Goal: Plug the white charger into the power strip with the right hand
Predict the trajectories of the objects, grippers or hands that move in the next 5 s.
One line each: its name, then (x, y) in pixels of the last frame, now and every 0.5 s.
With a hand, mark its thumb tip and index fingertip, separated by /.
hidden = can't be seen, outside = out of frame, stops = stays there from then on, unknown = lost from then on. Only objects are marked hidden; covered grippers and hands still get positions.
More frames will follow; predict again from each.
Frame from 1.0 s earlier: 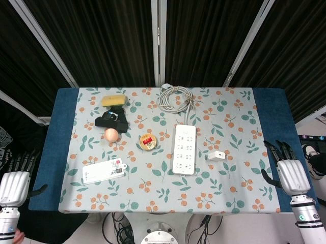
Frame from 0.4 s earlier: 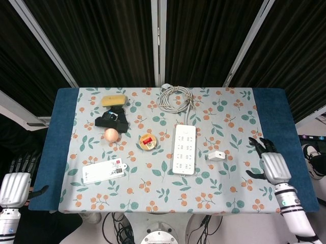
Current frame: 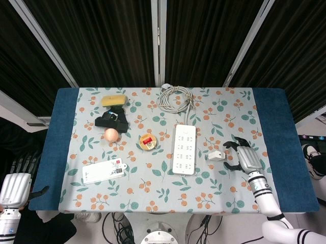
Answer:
white charger: (216, 156) (216, 156) (213, 152) (203, 139) (188, 144) (186, 144) (186, 144) (184, 145) stops
right robot hand: (225, 163)/(224, 145) (220, 160)/(219, 148) (215, 156)/(215, 147) (204, 143)/(203, 134) (190, 148)/(187, 138) (188, 148)/(186, 138) (188, 148)/(186, 138) (186, 149)/(184, 139) (187, 150)/(184, 140) (188, 153)/(185, 141) (194, 150)/(186, 134)

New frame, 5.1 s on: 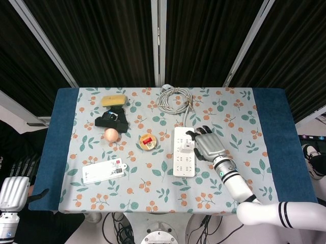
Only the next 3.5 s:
right robot hand: (195, 149)/(186, 133) (185, 144)/(182, 141) (177, 141)/(174, 139) (171, 144)/(168, 142) (167, 146)/(164, 144) (170, 145)/(166, 144) (209, 158)/(207, 145) (248, 171)/(249, 146)

